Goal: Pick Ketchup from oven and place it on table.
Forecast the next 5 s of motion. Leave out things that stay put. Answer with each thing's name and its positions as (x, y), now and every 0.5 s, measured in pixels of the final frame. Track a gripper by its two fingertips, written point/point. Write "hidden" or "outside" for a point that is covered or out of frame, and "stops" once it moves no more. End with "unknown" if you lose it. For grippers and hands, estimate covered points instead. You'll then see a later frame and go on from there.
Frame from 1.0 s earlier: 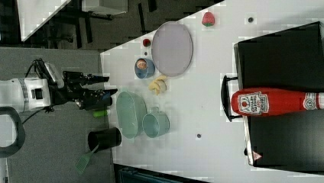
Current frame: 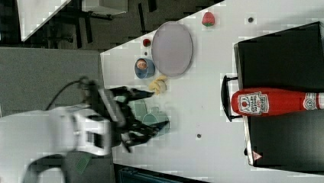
red ketchup bottle: (277, 102) (277, 102) (277, 102) (245, 90) (202, 74) (169, 64) (176, 77) (183, 91) (192, 95) (200, 98) (206, 100)
robot gripper: (154, 94)/(169, 122) (202, 91)/(212, 121) (251, 88)/(255, 120) (230, 79)/(237, 108) (187, 68)/(199, 93) (154, 63)/(171, 83) (165, 77)/(178, 94) (175, 91)/(185, 105) (152, 86)/(164, 101) (128, 79)/(141, 96) (83, 77)/(93, 102)

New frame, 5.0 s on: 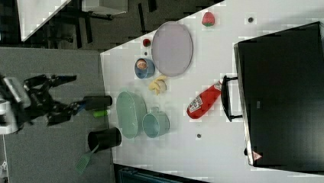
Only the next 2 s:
robot gripper: (76, 77)/(86, 104) (101, 88)/(111, 112) (111, 92)/(121, 116) (109, 91)/(119, 115) (108, 90)/(117, 114)

